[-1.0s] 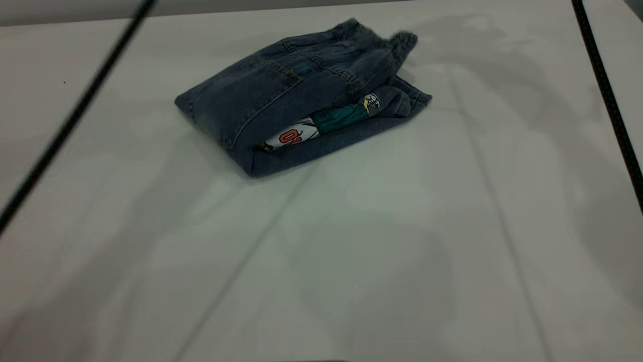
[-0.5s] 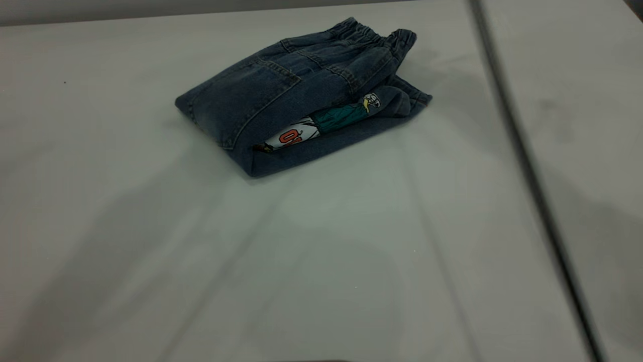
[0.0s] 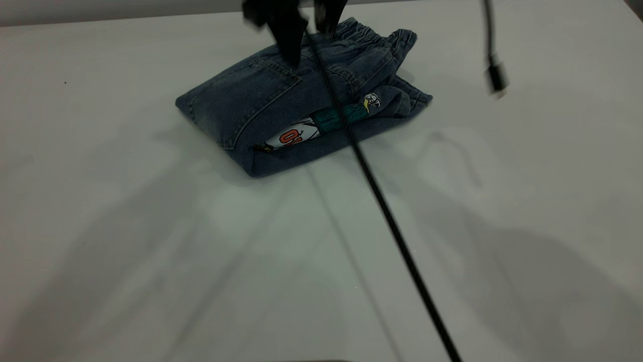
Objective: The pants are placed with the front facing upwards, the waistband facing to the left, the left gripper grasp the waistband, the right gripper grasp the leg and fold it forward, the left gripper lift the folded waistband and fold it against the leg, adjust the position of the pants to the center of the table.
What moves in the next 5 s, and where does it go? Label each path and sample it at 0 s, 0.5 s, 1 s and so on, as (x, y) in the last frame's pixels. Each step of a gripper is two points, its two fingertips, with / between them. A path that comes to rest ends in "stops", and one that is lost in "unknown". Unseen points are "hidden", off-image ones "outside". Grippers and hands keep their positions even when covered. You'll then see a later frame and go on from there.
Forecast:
folded blue denim pants: (301, 98) (301, 100) (314, 94) (338, 83) (341, 82) stops
robot's right gripper: (297, 62)/(321, 43) (312, 118)/(335, 100) (319, 119)/(348, 109) (365, 96)/(395, 94) (349, 98)/(379, 101) (318, 80)/(350, 81) outside outside stops

